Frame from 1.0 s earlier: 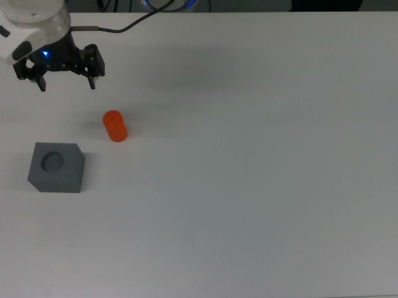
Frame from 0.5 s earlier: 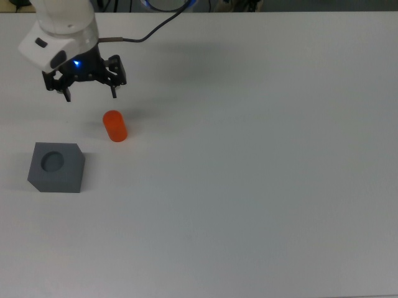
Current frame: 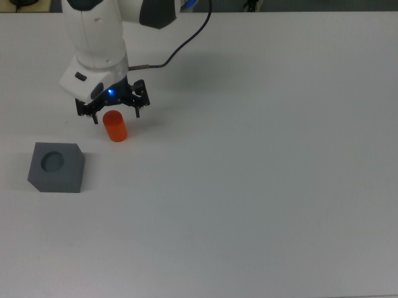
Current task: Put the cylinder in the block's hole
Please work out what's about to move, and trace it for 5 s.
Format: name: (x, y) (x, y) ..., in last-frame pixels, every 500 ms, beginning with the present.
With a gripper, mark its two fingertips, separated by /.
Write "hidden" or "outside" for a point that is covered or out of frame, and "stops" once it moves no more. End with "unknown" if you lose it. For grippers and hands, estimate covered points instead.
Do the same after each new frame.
orange cylinder: (115, 126) (115, 126) (116, 126) (90, 131) (52, 134) (45, 147) (39, 148) (38, 148) (39, 149) (45, 150) (51, 152)
gripper: (97, 122)/(135, 116) (99, 126)/(129, 121) (104, 126)/(124, 123) (75, 130)/(98, 128) (34, 125)/(59, 126) (27, 139)/(53, 140) (21, 141)/(46, 143) (21, 141)/(45, 143) (23, 142)/(47, 144) (29, 144)/(53, 145) (32, 144)/(63, 145)

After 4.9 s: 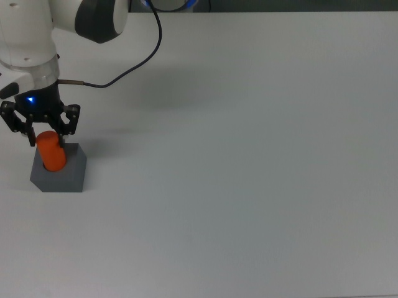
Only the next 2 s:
gripper: (34, 144)/(61, 146) (25, 129)/(70, 131) (51, 94)/(96, 91) (68, 95)/(113, 90) (66, 94)/(110, 90)

